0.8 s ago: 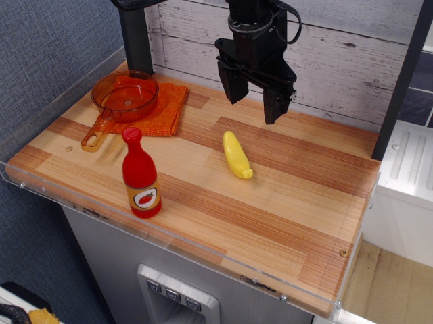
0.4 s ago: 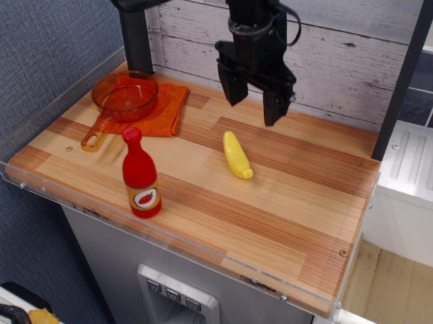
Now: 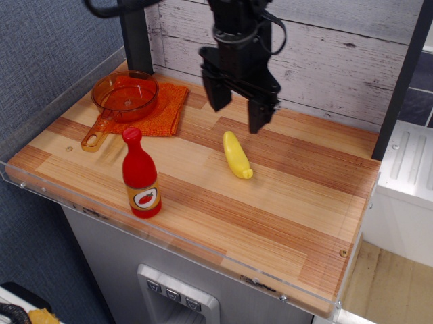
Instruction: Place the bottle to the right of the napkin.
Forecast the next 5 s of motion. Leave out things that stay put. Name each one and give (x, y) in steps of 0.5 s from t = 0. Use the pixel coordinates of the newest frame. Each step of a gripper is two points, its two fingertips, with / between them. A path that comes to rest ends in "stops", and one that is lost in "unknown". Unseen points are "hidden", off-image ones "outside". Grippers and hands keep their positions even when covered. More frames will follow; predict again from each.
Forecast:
red sauce bottle: (141, 177) (141, 177) (141, 177) (141, 177) (141, 177) (141, 177) (151, 163) (185, 117) (213, 84) (223, 81) (227, 85)
black robot gripper: (218, 110)/(254, 132) (181, 118)/(218, 142) (143, 126)/(181, 153) (130, 135)/(168, 161) (117, 141)/(156, 165) (126, 147)/(146, 160) (135, 134)/(154, 144) (171, 89)/(190, 96) (200, 58)/(219, 62) (211, 56)/(231, 59) (217, 60)/(237, 63)

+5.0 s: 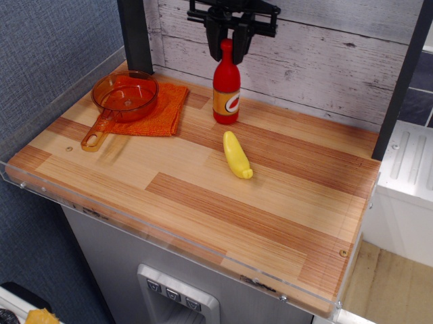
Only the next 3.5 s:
black robot gripper: (217, 60)/(237, 63) (217, 66)/(239, 69) (206, 76)/(242, 82) (202, 72)/(243, 79) (196, 52)/(242, 60) (231, 65)/(279, 78) (266, 78)/(317, 96) (300, 91)/(354, 113)

